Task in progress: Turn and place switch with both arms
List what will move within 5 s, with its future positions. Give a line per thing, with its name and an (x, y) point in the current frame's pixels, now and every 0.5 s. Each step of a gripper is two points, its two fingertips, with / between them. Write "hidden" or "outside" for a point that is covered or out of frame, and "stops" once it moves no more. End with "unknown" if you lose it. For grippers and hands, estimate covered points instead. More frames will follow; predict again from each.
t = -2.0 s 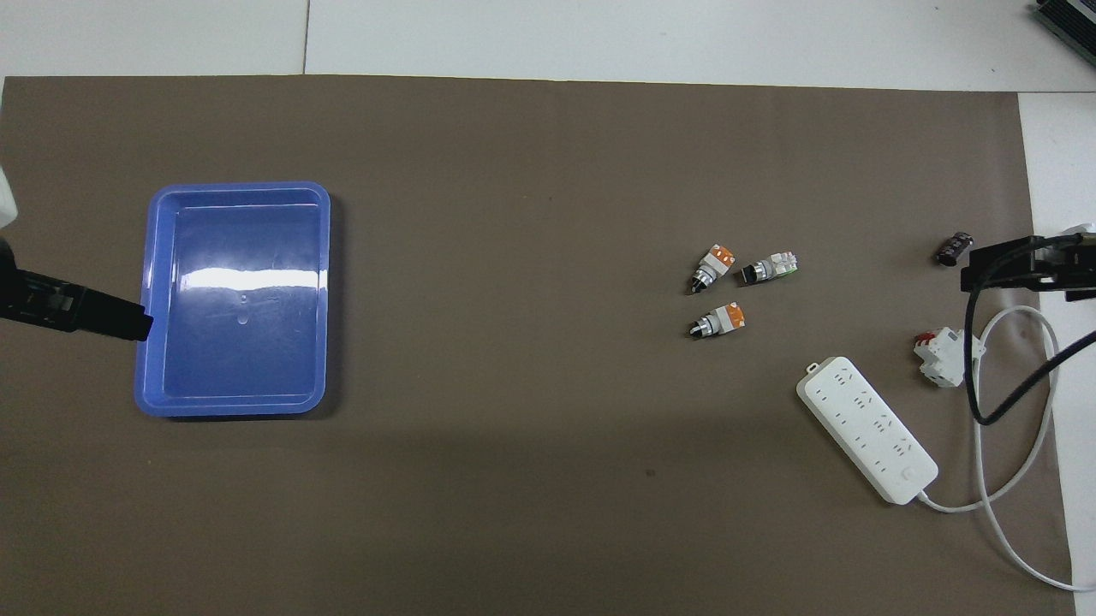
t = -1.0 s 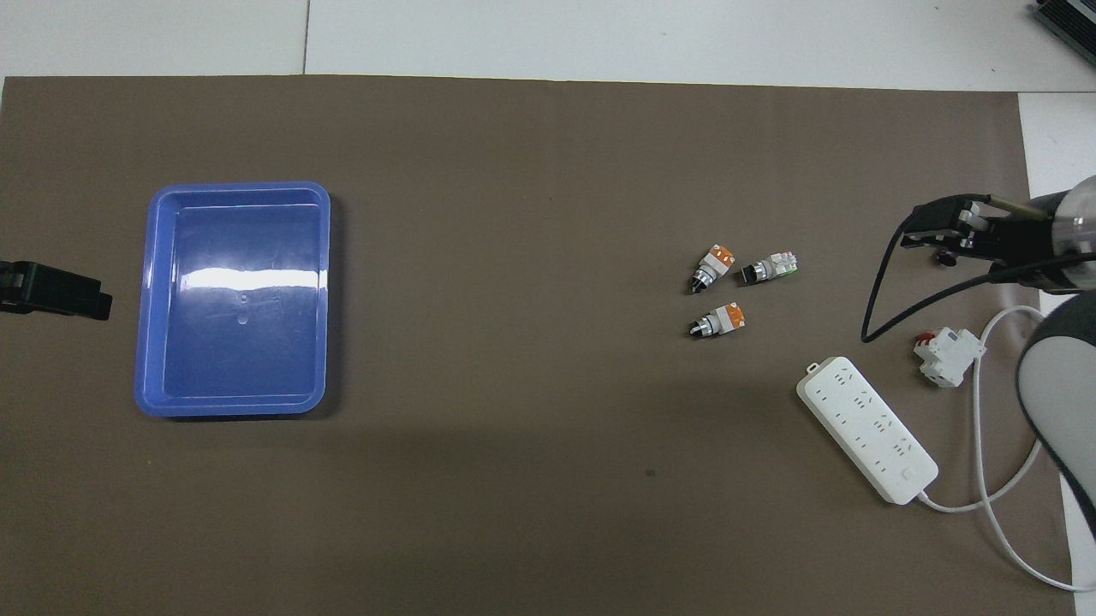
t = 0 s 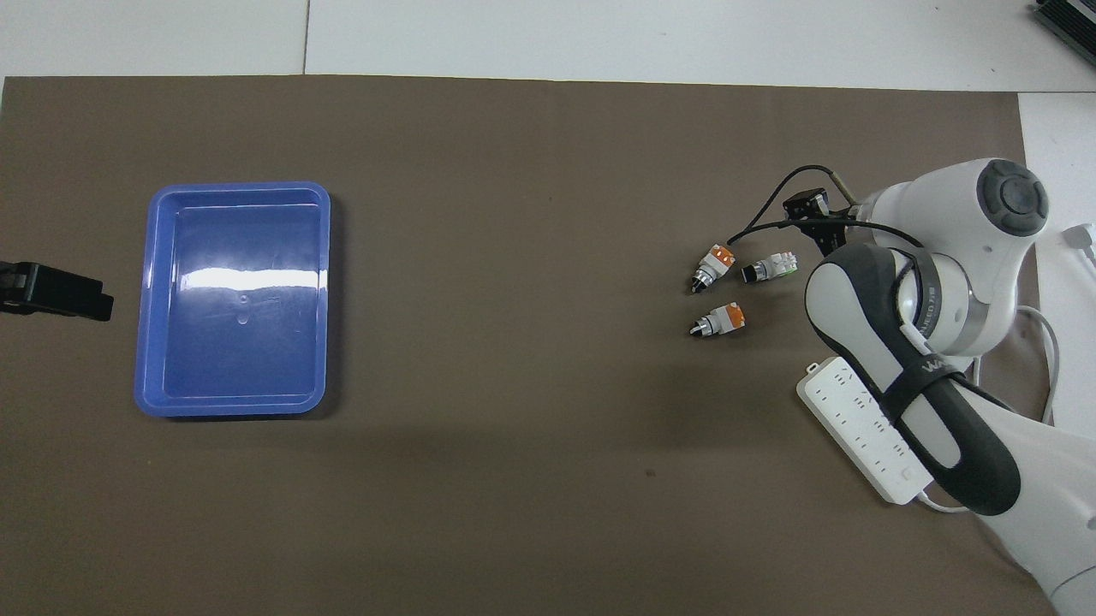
white and orange switch with black knob: (771, 269) (771, 269) (771, 272) (762, 260) (675, 221) (546, 229) (443, 273) stops
robot's left gripper: (99, 307)/outside (99, 307)/outside (99, 307)/outside (96, 307)/outside (109, 298)/(17, 291) (218, 283)/(148, 279) (332, 298)/(284, 295) (384, 294)/(347, 292) (403, 270)/(370, 270) (420, 272)/(391, 272) (424, 278)/(401, 278)
robot's right gripper: (812, 276)/(781, 225) (788, 290)/(760, 239) (777, 285)/(762, 258) (761, 267)/(750, 249) (664, 239)/(660, 212) (531, 253)/(530, 222) (434, 294)/(432, 261) stops

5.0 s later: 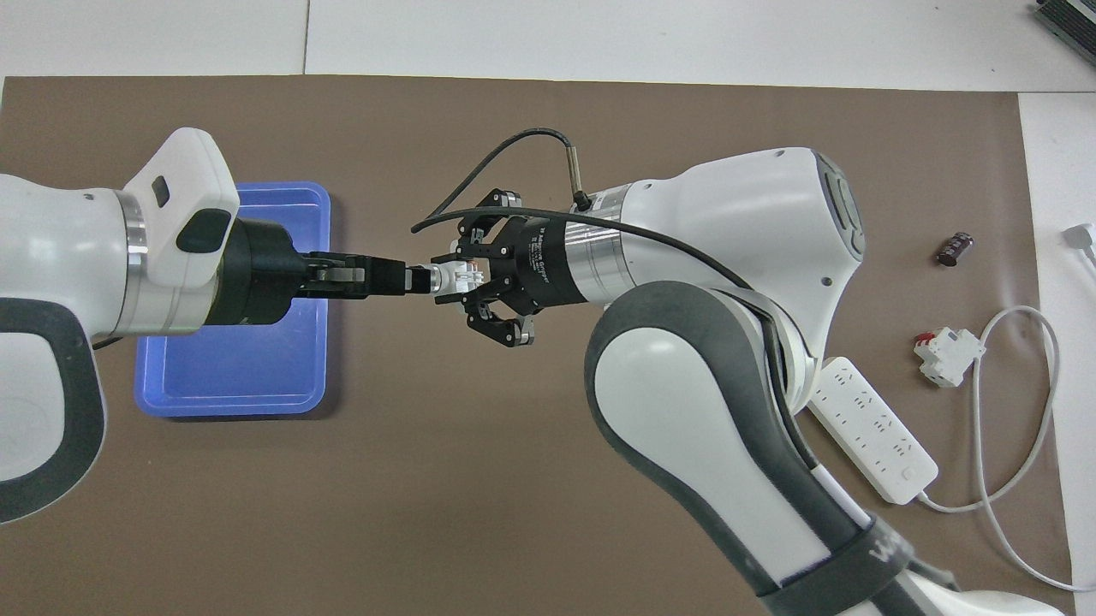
white and orange switch with black knob: (449, 277) (449, 277) (450, 277) (454, 274) (454, 274) (455, 275) (453, 281) (427, 289) (342, 337) (264, 375) (256, 363)
robot's left gripper: (425, 279)/(402, 279) (418, 278)/(412, 280) (419, 275)/(415, 282) (425, 269)/(423, 279) (424, 267)/(424, 277) (423, 267)/(424, 277) (436, 272)/(437, 282) (407, 275)/(407, 285) (329, 331)/(326, 339) (235, 376)/(230, 380) (239, 365)/(233, 367)
robot's right gripper: (440, 297)/(437, 265) (441, 296)/(438, 264) (441, 296)/(438, 264) (447, 294)/(444, 261) (447, 294)/(444, 261) (447, 294)/(444, 261) (456, 338)/(443, 254) (459, 344)/(444, 255) (502, 341)/(475, 255) (661, 265)/(609, 200) (842, 231)/(767, 194)

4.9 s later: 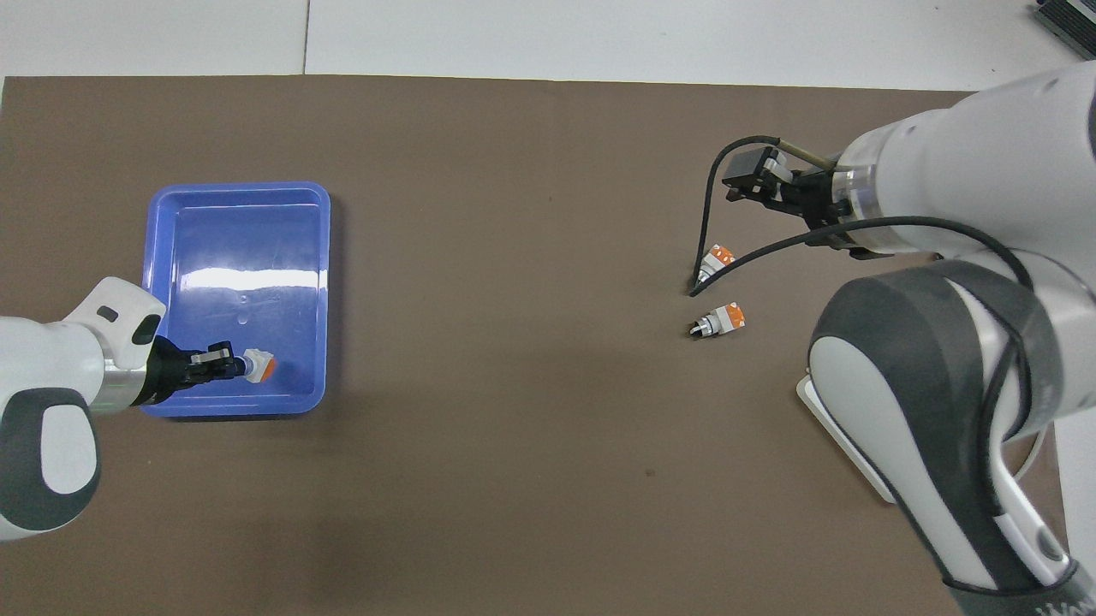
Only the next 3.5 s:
robot's left gripper: (235, 366)/(229, 368) (244, 357)/(229, 361) (233, 309)/(168, 318) (154, 280)/(69, 279) (89, 230)/outside (99, 274)/outside (104, 287)/(4, 277) (104, 288)/(3, 279)
robot's right gripper: (806, 233)/(734, 191) (888, 248)/(805, 215) (1027, 283)/(931, 264) (1071, 293)/(972, 280) (1078, 295)/(980, 281) (1072, 311)/(973, 297) stops

